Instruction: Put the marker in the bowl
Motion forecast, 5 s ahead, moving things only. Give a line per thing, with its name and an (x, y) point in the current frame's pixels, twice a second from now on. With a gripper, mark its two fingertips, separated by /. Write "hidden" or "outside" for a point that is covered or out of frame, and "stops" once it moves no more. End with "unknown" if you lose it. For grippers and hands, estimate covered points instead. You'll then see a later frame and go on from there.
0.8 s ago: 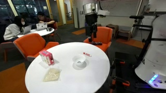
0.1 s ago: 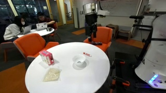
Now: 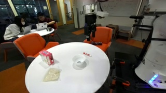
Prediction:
red and white marker: (87, 55) (87, 55) (87, 55) (87, 55) (88, 54) (87, 53) (84, 52) (81, 55) (80, 57) (80, 59) (79, 60)
gripper: (93, 37)/(89, 41) (91, 39)/(86, 42) (90, 45)/(86, 49) (89, 49)/(86, 52) (87, 52)/(85, 55) (86, 53)/(85, 53) (81, 47)/(80, 48) (75, 49)/(74, 50) (78, 54)/(77, 55) (79, 55)/(77, 57) (81, 51)/(75, 55)

